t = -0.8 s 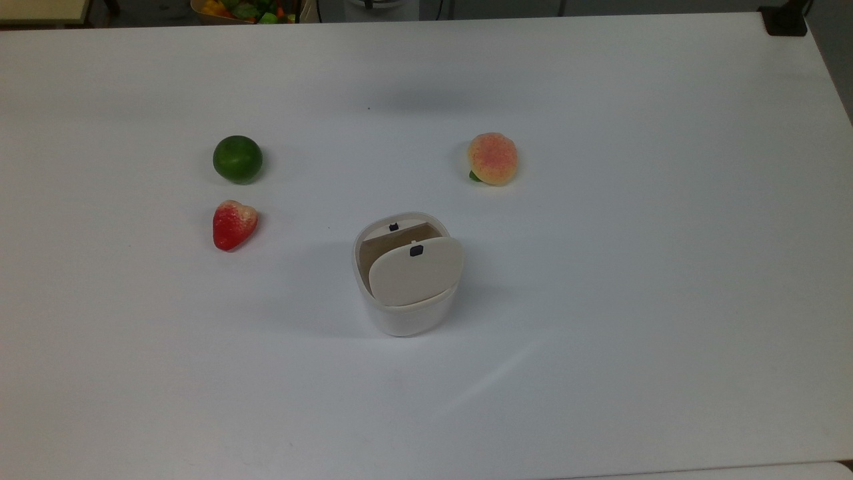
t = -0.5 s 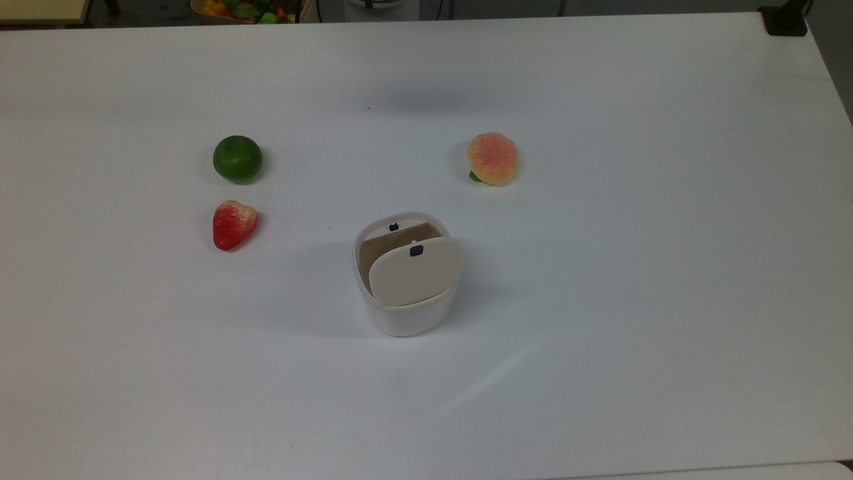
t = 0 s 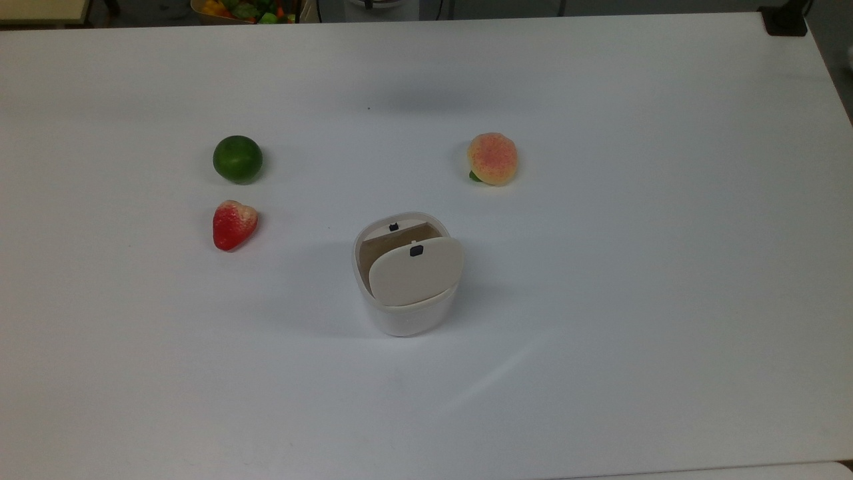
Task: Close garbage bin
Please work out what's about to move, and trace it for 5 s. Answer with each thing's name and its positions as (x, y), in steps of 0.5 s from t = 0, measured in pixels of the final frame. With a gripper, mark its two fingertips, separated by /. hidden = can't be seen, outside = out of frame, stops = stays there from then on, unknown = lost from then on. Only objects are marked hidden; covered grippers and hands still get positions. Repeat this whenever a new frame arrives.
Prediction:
gripper: (292, 13)/(366, 8) (300, 19)/(360, 15) (329, 23)/(334, 23) (333, 33)/(334, 33) (332, 66)/(332, 66) (329, 117)/(330, 117) (362, 187)/(363, 187) (402, 237)/(403, 237) (427, 267)/(428, 267) (426, 270)/(427, 270) (419, 254)/(419, 254)

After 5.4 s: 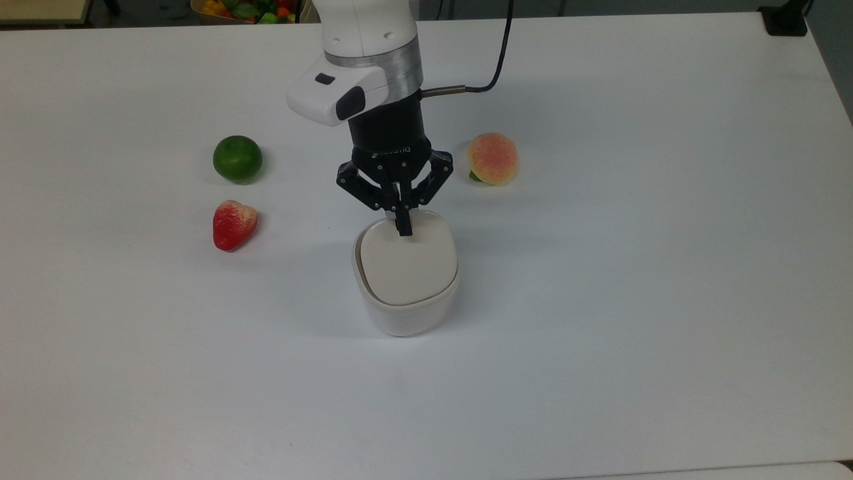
gripper: (406, 233)/(407, 233) (395, 228)/(396, 228) (393, 228)/(394, 228) (391, 228)/(392, 228) (391, 228)/(392, 228) (391, 228)/(392, 228) (379, 201)/(381, 201) (338, 98)/(383, 94) outside outside (316, 1)/outside

